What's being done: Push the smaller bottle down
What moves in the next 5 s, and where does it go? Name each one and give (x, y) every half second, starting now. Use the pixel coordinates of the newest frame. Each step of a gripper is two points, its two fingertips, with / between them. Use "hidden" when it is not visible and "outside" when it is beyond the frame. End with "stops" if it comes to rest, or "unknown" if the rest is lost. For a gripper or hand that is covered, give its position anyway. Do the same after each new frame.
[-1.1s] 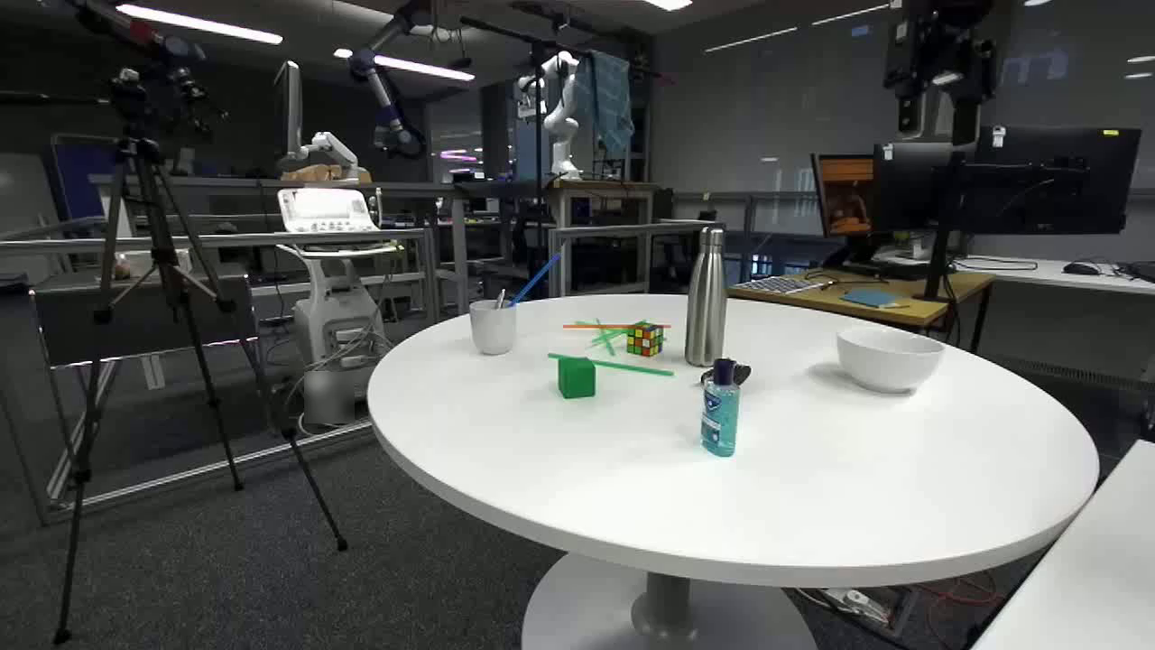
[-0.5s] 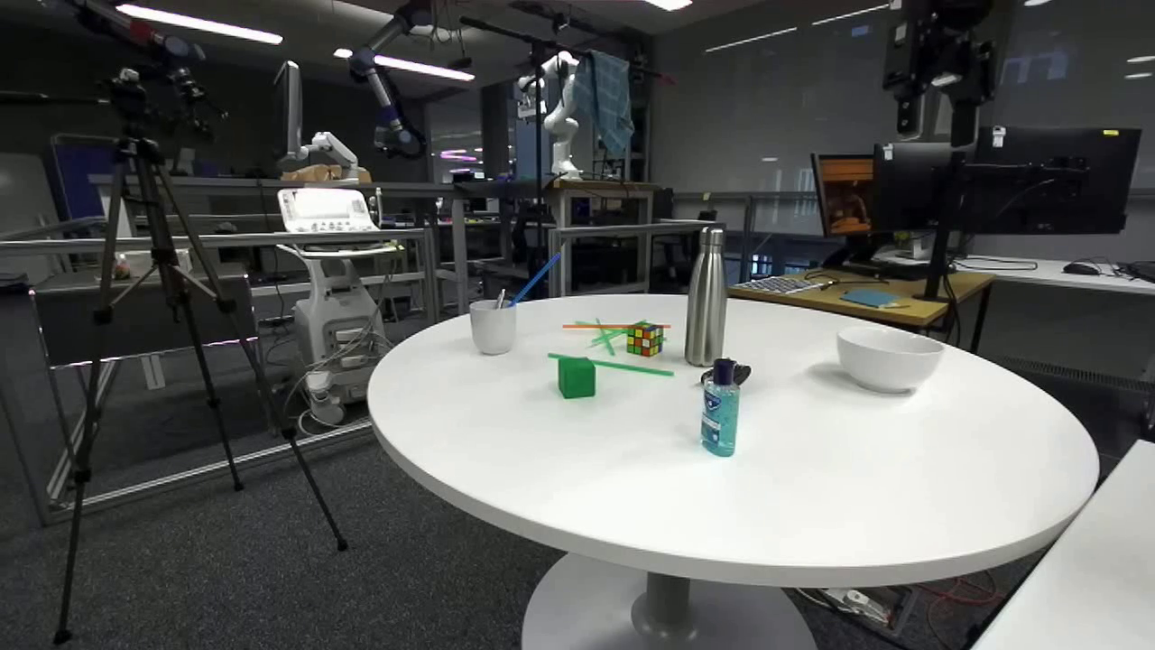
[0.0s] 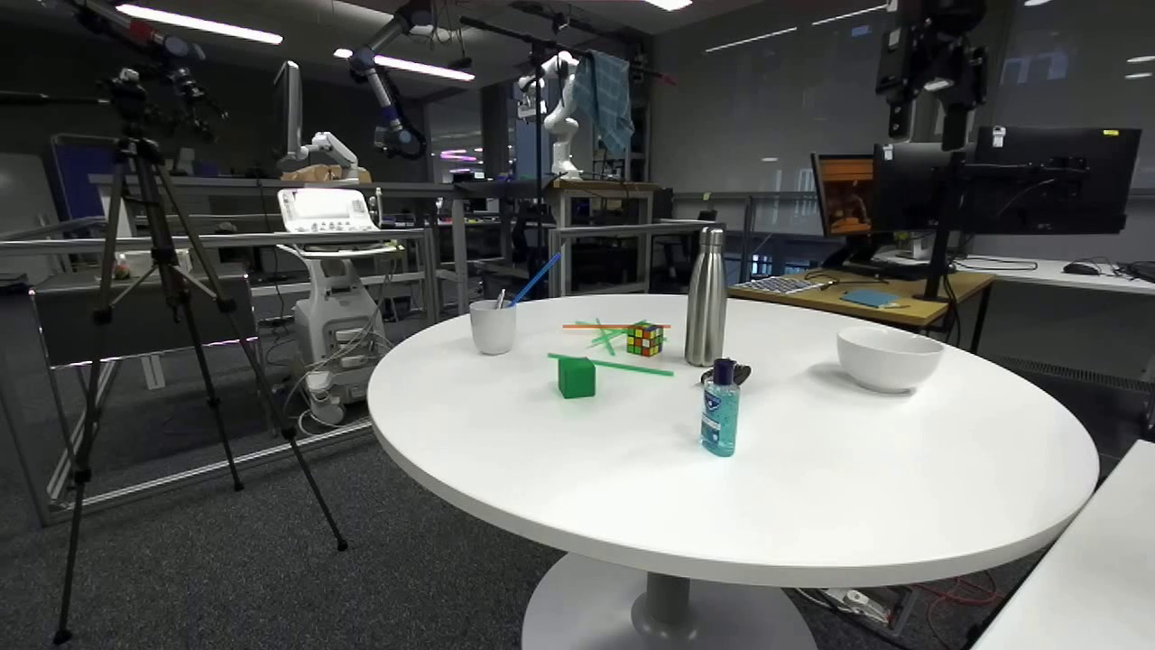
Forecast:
gripper: (950, 152)/(902, 147) (927, 168)/(879, 163) (909, 196)/(863, 193) (880, 234)/(836, 234) (859, 267)/(816, 273) (858, 294)/(813, 304) (858, 307)/(813, 320) (858, 308)/(814, 320) (865, 314)/(822, 327) (866, 338)/(826, 352) (847, 350)/(808, 366)

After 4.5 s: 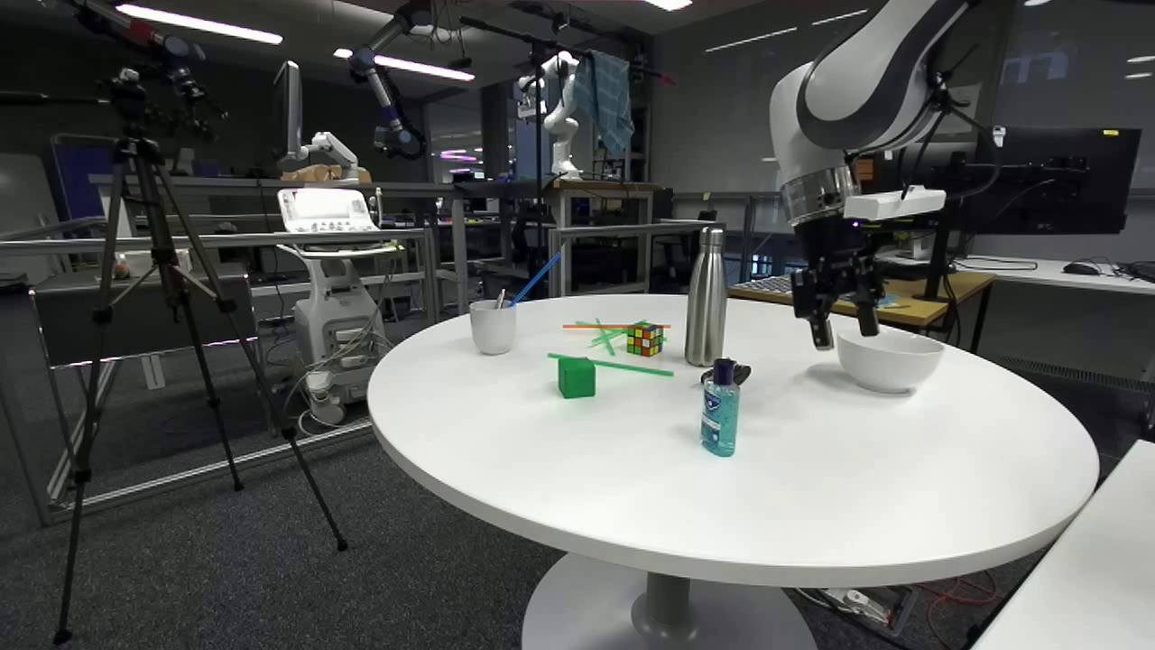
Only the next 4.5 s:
small teal sanitizer bottle: (720, 410) (720, 410) (720, 410) (718, 411) (716, 412) (680, 441) (668, 450) stops
gripper: (867, 337)/(826, 351) (849, 350)/(810, 365) (823, 359)/(786, 376) (805, 371)/(769, 388) (787, 380)/(753, 400) (761, 396)/(732, 423) (757, 390)/(727, 416) (737, 356)/(705, 378) (716, 314)/(686, 334) (707, 287)/(677, 307)

